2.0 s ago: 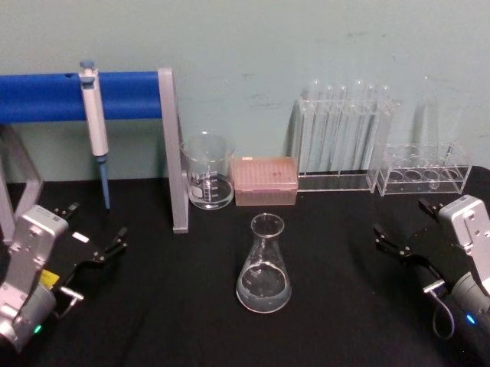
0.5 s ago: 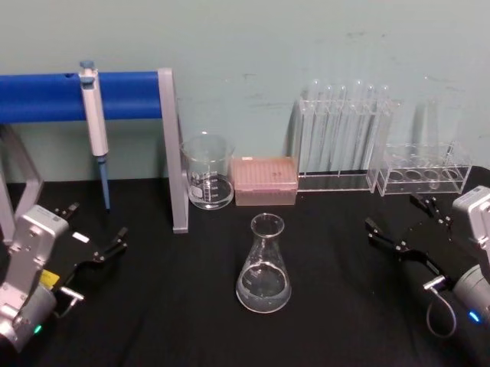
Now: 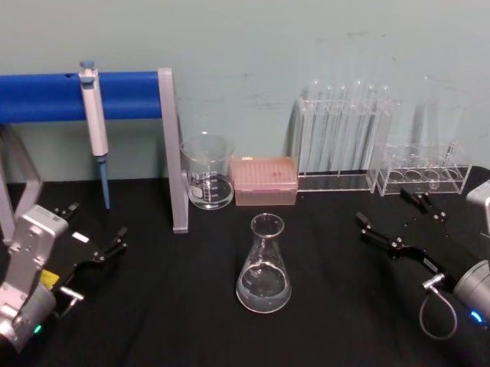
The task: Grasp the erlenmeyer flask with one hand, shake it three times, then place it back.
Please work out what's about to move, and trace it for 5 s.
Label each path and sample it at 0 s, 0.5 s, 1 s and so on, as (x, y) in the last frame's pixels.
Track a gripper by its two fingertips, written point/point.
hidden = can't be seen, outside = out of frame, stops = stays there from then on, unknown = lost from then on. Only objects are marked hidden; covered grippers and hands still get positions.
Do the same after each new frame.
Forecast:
robot's right gripper: (361, 216)/(404, 190) (332, 232)/(368, 203) (307, 253)/(338, 217) (278, 259)/(307, 221) (255, 260)/(283, 222) (248, 257)/(275, 221) (245, 251)/(274, 216) (244, 252)/(273, 218) (244, 252)/(272, 218) (249, 244)/(266, 224) (252, 241)/(265, 225)

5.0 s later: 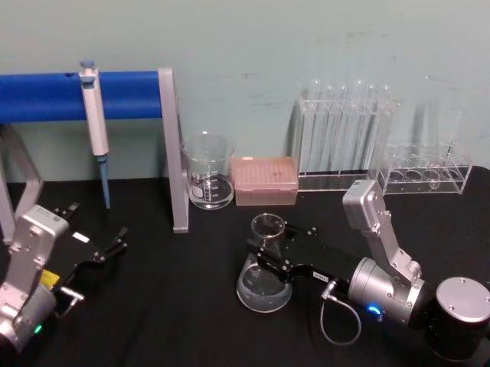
glass erlenmeyer flask: (265, 268) (275, 248) (284, 231) (290, 226) (296, 221) (295, 220) (269, 233) (249, 244) (248, 243) (271, 231) (305, 219)
robot's right gripper: (252, 241)/(265, 225) (260, 220)/(276, 205) (277, 200)/(294, 187) (289, 190)/(308, 178) (291, 184)/(310, 172) (285, 187)/(303, 175) (254, 204)/(271, 189) (235, 214)/(250, 197) (230, 215)/(245, 198) (259, 199)/(276, 185) (294, 187)/(313, 175)

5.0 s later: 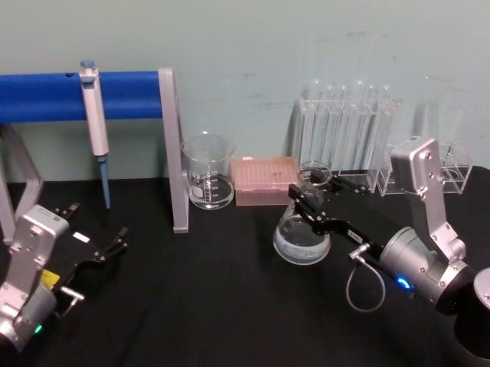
glass erlenmeyer flask: (305, 219) (322, 216) (333, 213) (316, 219) (282, 230) (251, 245) (245, 249) (274, 235) (303, 224) (331, 218) (334, 217)
robot's right gripper: (294, 187)/(313, 175) (313, 183)/(332, 172) (324, 181)/(344, 171) (307, 185)/(326, 174) (269, 197)/(287, 184) (234, 216)/(250, 201) (227, 220)/(243, 204) (260, 202)/(277, 188) (293, 191)/(312, 179) (325, 186)/(344, 175) (327, 184)/(347, 174)

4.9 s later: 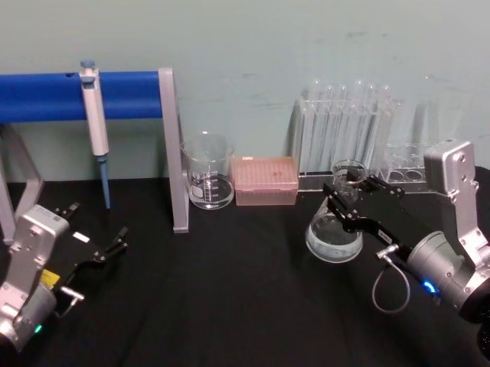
glass erlenmeyer flask: (338, 216) (318, 219) (295, 226) (286, 233) (282, 248) (279, 258) (279, 262) (280, 266) (281, 268) stops
robot's right gripper: (329, 184)/(349, 174) (309, 187)/(328, 176) (281, 195)/(299, 182) (275, 201)/(293, 188) (268, 218)/(285, 205) (265, 229)/(282, 215) (264, 234)/(281, 220) (265, 236)/(281, 223) (265, 240)/(281, 227) (265, 240)/(281, 226) (258, 245)/(288, 220)

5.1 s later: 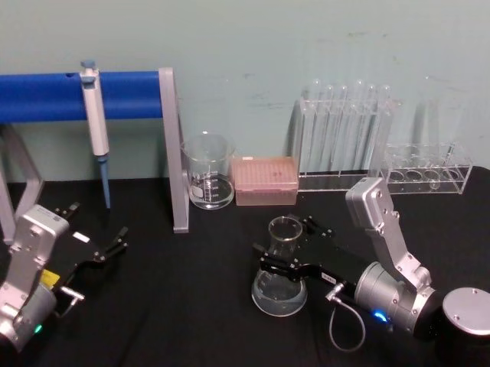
robot's right gripper: (257, 247)/(290, 219) (257, 249)/(292, 219) (273, 256)/(308, 225) (297, 254)/(333, 224) (324, 233)/(366, 211) (329, 229)/(372, 210) stops

